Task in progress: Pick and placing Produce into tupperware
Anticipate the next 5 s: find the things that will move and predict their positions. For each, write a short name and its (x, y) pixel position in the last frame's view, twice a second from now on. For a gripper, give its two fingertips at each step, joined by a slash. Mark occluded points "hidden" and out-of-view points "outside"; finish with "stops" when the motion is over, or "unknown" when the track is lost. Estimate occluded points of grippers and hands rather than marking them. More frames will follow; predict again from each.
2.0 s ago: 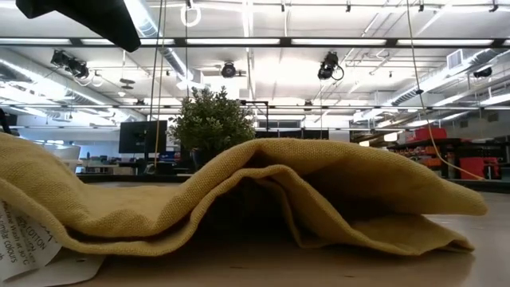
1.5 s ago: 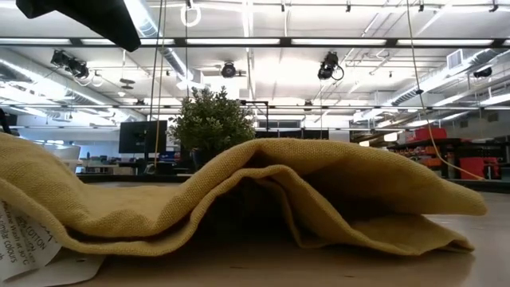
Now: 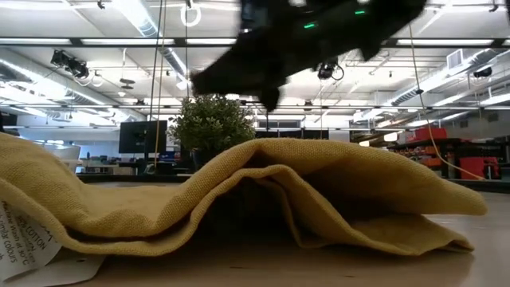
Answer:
robot's left gripper: outside outside outside outside (180, 17)/(182, 15) (247, 89)/(254, 79) (260, 164)/(269, 160) (259, 179)/(272, 174) (258, 194)/(269, 192) (218, 125)/(221, 123) (21, 119)/(28, 119)
robot's right gripper: (195, 84)/(196, 86) (30, 81)/(34, 83) outside/(18, 116) (140, 99)/(141, 105) outside/(338, 2) (429, 14)/(422, 20) (449, 88)/(443, 89) (447, 86)/(441, 87) (446, 85)/(440, 87) (445, 84)/(440, 86) (442, 80)/(437, 83)

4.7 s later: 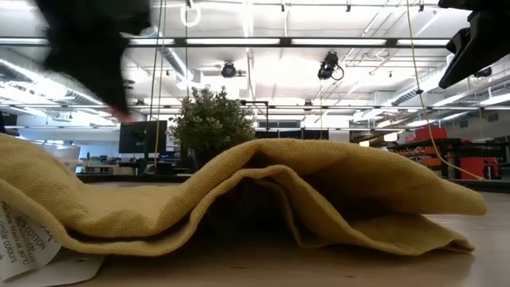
red produce piece: hidden hidden hidden hidden hidden hidden hidden hidden (315, 84) (129, 25) (39, 74)
robot's left gripper: (133, 115)/(135, 114) outside/(1, 132) (11, 141)/(26, 142) (14, 141)/(28, 142) (14, 141)/(27, 142) (15, 141)/(27, 142) (15, 142)/(27, 142) (37, 131)/(48, 131) (124, 34)/(132, 32) outside outside
robot's right gripper: (445, 83)/(440, 86) (441, 79)/(437, 83) (494, 87)/(481, 93) outside outside outside outside outside (277, 45)/(271, 55) (87, 2)/(94, 16) outside/(3, 54)

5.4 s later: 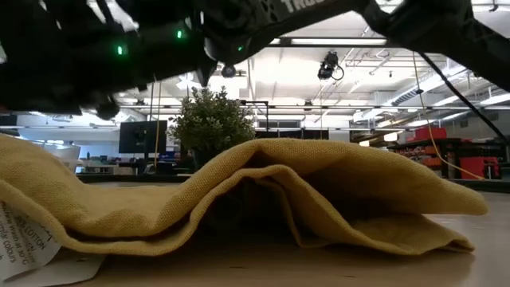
robot's left gripper: outside outside outside outside outside outside outside outside (185, 19)/(185, 19) (163, 16)/(163, 14) (130, 12)/(130, 10)
robot's right gripper: outside outside (157, 45)/(162, 63) (398, 19)/(388, 29) outside/(479, 28) outside outside outside/(348, 15) (360, 75)/(351, 84) (387, 76)/(376, 84) (409, 64)/(397, 73)

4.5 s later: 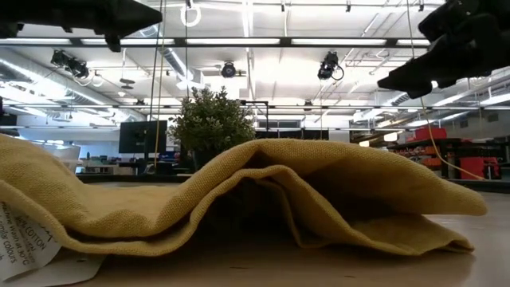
robot's left gripper: (163, 16)/(163, 14) (130, 12)/(130, 10) (125, 19)/(125, 18) (136, 62)/(136, 60) (136, 73)/(135, 71) (136, 70)/(136, 68) stops
robot's right gripper: (387, 76)/(376, 84) (409, 64)/(397, 73) (406, 63)/(396, 73) (405, 63)/(396, 74) (410, 68)/(399, 79) (406, 59)/(396, 73) (403, 78)/(392, 92) (404, 81)/(392, 95) stops

